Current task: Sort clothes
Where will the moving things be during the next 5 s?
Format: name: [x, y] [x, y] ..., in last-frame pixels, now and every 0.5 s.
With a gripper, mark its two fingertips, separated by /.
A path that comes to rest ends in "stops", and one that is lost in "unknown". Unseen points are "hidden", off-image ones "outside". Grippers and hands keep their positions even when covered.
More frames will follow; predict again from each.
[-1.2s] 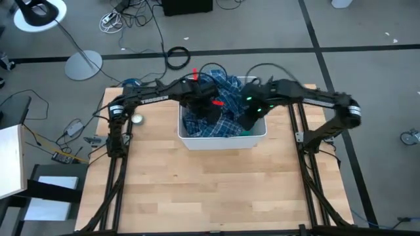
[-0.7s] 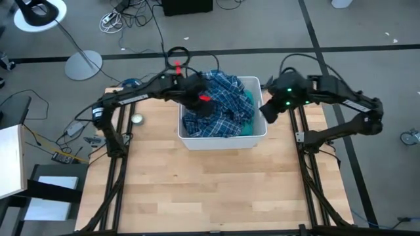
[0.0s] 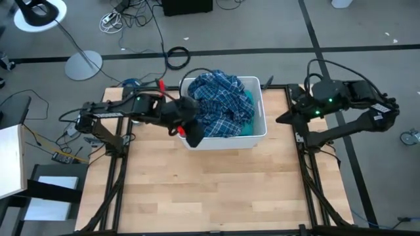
robot's left gripper: [201, 125]/[201, 125] [204, 148]/[204, 148] [207, 168]/[207, 168] [185, 158]/[185, 158] [173, 145]/[173, 145] [167, 146]/[167, 147] [165, 144]/[165, 144] stops
robot's right gripper: [276, 121]/[276, 120] [281, 140]/[281, 139] [276, 155]/[276, 155] [274, 155]/[274, 155] [274, 150]/[274, 149] [275, 139]/[275, 139] [276, 140]/[276, 139] [276, 145]/[276, 144] [276, 146]/[276, 145] [271, 161]/[270, 161] [265, 156]/[265, 155]

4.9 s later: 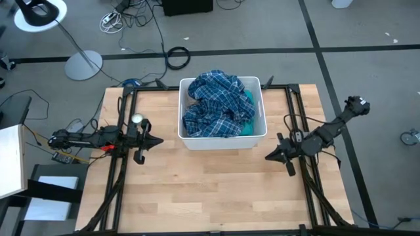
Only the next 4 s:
robot's right gripper: [265, 159]/[265, 158] [264, 145]/[264, 144] [264, 133]/[264, 133] [263, 130]/[264, 129] [263, 121]/[263, 120] [259, 124]/[260, 123] stops

